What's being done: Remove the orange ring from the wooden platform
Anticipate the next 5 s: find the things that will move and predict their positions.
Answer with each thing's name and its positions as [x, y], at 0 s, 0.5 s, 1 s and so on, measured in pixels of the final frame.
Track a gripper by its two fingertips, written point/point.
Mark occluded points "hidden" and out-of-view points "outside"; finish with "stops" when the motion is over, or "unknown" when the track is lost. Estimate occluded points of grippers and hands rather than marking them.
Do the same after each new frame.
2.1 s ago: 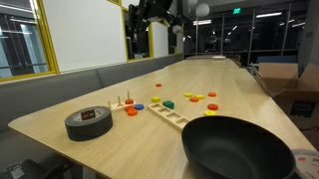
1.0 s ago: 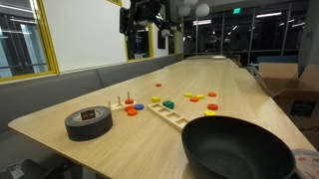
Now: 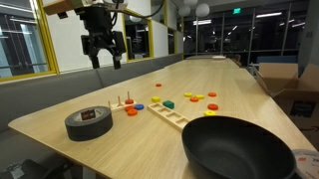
gripper: [118, 69]/[98, 68] [110, 81]/[94, 80] [115, 89]/[103, 87] [125, 96]/[115, 92] [133, 98]/[124, 94] [133, 100]/[124, 96] [135, 102]/[126, 97] [135, 103]/[127, 99] [134, 103]/[126, 99] [133, 104]/[127, 101] [132, 104]/[128, 102]

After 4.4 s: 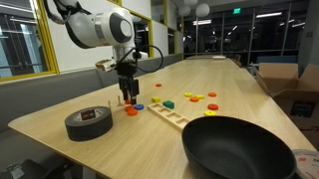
orange ring: [129, 101] [130, 98] [131, 95] [132, 91] [130, 83] [114, 81] [96, 85] [88, 93] [80, 102] [77, 106] [78, 108]
gripper: [134, 104]/[126, 100] [132, 104]/[128, 102] [132, 102]/[129, 100] [135, 93]/[131, 92] [136, 84]/[132, 82] [116, 81]/[111, 79] [97, 88]/[91, 87] [87, 99]/[80, 98] [82, 104]/[75, 103] [81, 108]/[74, 107] [86, 107]/[74, 106]

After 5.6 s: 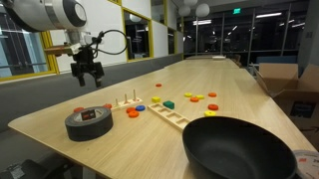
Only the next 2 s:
gripper: [99, 86]/[84, 85] [124, 52]/[106, 54] [140, 31]/[115, 35] [148, 17]/[122, 21] [149, 15]/[122, 19]

